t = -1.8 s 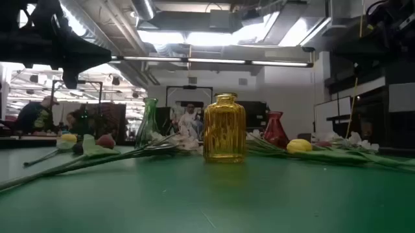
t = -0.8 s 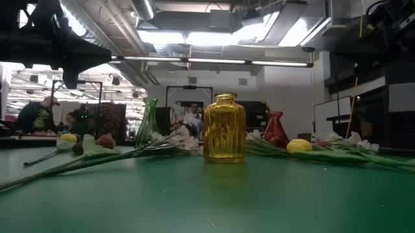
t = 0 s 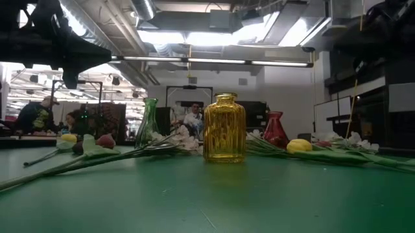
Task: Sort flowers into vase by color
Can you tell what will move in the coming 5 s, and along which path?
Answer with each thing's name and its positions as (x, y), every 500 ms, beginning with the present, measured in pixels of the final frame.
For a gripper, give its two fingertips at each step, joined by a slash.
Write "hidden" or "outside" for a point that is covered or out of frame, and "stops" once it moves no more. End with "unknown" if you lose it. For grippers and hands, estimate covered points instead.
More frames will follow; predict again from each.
small white flower bunch: (353, 146) (353, 146) (353, 146) (353, 146) (353, 146) (353, 146) (353, 146) (353, 146) (351, 144) (348, 142) (341, 132)
robot's left gripper: (111, 58)/(110, 54) (111, 55)/(111, 51) (111, 59)/(111, 55) (109, 72)/(110, 69) (111, 76)/(112, 73) stops
robot's right gripper: (333, 44)/(332, 46) (331, 43)/(330, 45) (326, 82)/(326, 83) (334, 101)/(343, 112) (347, 120)/(376, 137) (335, 130)/(365, 145) (340, 146)/(373, 157) (332, 146)/(362, 156) (338, 152)/(368, 162) (349, 157)/(357, 159) (336, 143)/(337, 144)

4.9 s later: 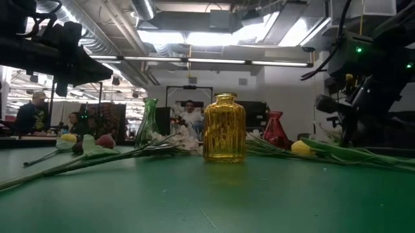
small white flower bunch: (345, 140) (326, 98) (307, 57) (287, 53) (257, 25) (278, 31) (279, 35) (275, 40) (272, 49) (267, 61) (265, 70)
robot's right gripper: (339, 147)/(341, 148) (324, 122)/(325, 122) (304, 65)/(305, 65) (284, 60)/(284, 60) (255, 32)/(256, 33) (278, 36)/(279, 36) (276, 39)/(276, 39) (272, 46)/(272, 47) (268, 55)/(268, 55) (265, 65)/(265, 65) (262, 73)/(263, 74)

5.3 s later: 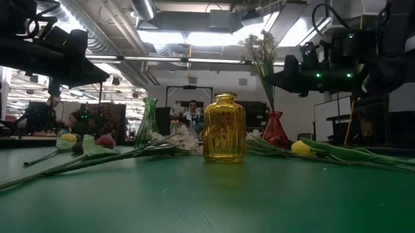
small white flower bunch: (266, 75) (267, 79) (266, 80) (264, 82) (261, 84) stops
robot's right gripper: (264, 80)/(264, 80) (266, 82)/(266, 83) (265, 81)/(268, 83) (265, 81)/(271, 85) (270, 85)/(275, 91) (270, 75)/(270, 87) (263, 100)/(271, 105) (272, 117)/(283, 123) (265, 141)/(276, 146) (266, 154)/(276, 156) (271, 155)/(272, 156)

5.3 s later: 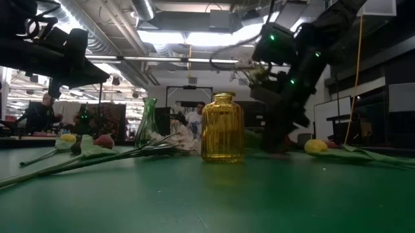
white flower bunch: (250, 138) (252, 77) (254, 15) (269, 8) (287, 14) (276, 31) (272, 42) (270, 48) (270, 56) (272, 72) (274, 78)
robot's right gripper: (258, 145)/(259, 145) (219, 87)/(220, 87) (237, 4)/(237, 5) outside (282, 24)/(282, 25) (273, 46)/(273, 46) (268, 59)/(268, 59) (266, 62)/(267, 63) (267, 70)/(268, 71) (265, 79)/(268, 81) (264, 85)/(269, 88)

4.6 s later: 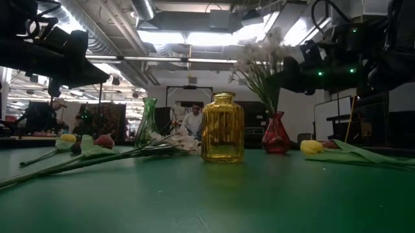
robot's left gripper: (106, 80)/(109, 78) (106, 80)/(109, 78) (106, 80)/(109, 78) (106, 80)/(109, 78) (112, 77)/(113, 73) (119, 65)/(119, 60) (146, 29)/(145, 23) outside (175, 6)/outside (168, 30)/(160, 7) (147, 97)/(154, 79)
robot's right gripper: (265, 81)/(268, 83) (264, 84)/(269, 87) (271, 87)/(277, 92) (291, 73)/(294, 84) (292, 56)/(292, 71) (293, 62)/(293, 77) (294, 63)/(294, 77) (296, 64)/(295, 79) (296, 63)/(295, 79) (296, 63)/(295, 79) (297, 67)/(296, 82)

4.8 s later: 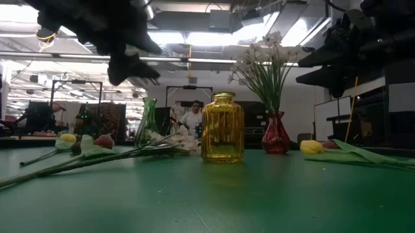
white flower bunch: (148, 149) (148, 149) (148, 149) (149, 150) (154, 145) (162, 137) (172, 120) (191, 68) (201, 37) (203, 22) (206, 6)
robot's left gripper: (158, 77)/(160, 56) (140, 117)/(154, 103) (132, 135)/(149, 121) (136, 153)/(155, 140) (141, 158)/(157, 147) (153, 152)/(155, 150) (169, 123)/(170, 123) (183, 81)/(183, 80) (203, 20)/(203, 20) (203, 11)/(204, 11) (207, 3)/(207, 3)
robot's right gripper: (296, 64)/(295, 79) (298, 69)/(297, 84) (299, 68)/(297, 83) (299, 68)/(297, 83) (300, 68)/(297, 83) (300, 68)/(297, 83) (299, 67)/(297, 83) (295, 56)/(293, 73) (282, 25)/(281, 40) (232, 1)/(236, 17) outside/(227, 5)

